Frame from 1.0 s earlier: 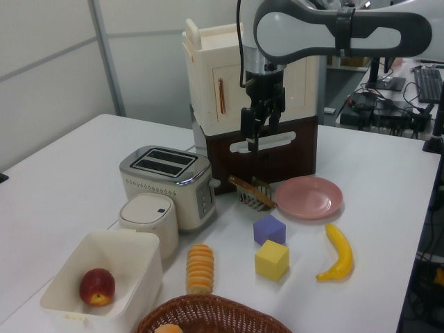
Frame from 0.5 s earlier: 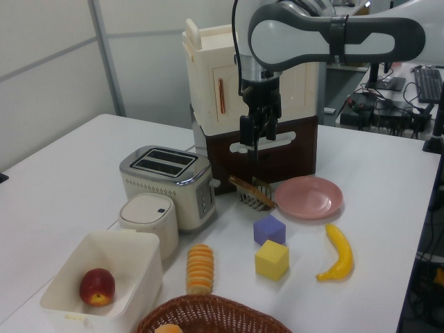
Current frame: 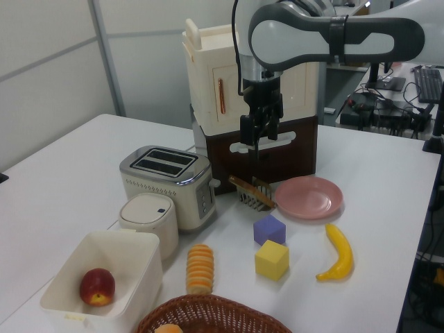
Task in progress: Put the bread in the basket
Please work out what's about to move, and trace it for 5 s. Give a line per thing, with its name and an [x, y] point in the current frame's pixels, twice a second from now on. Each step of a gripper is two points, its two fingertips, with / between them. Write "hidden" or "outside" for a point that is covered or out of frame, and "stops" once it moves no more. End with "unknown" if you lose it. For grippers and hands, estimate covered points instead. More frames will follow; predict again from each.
gripper: [272, 140]/[254, 157] [276, 154]/[254, 170] [276, 157]/[252, 172] [275, 159]/[250, 174] [265, 163]/[237, 174] [242, 209]/[209, 218] [236, 221]/[202, 224] [226, 235]/[192, 238] [220, 245]/[186, 250] [216, 250]/[183, 255] [214, 256]/[187, 262]

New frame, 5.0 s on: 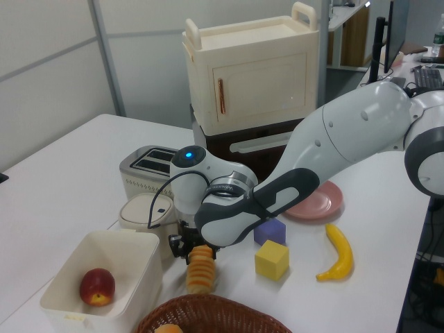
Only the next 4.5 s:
striped bread loaf: [201, 269] [199, 269] [210, 244] [240, 221] [234, 282] [240, 323] hidden hidden hidden hidden
gripper: [213, 256]/[188, 261] [202, 258]/[197, 259] [215, 226]/[210, 228] [236, 213]/[233, 216] [223, 267]/[220, 271] [225, 311]/[222, 316] [235, 311]/[222, 332] [234, 285]/[208, 325] [242, 193]/[218, 224] [272, 139]/[251, 160]

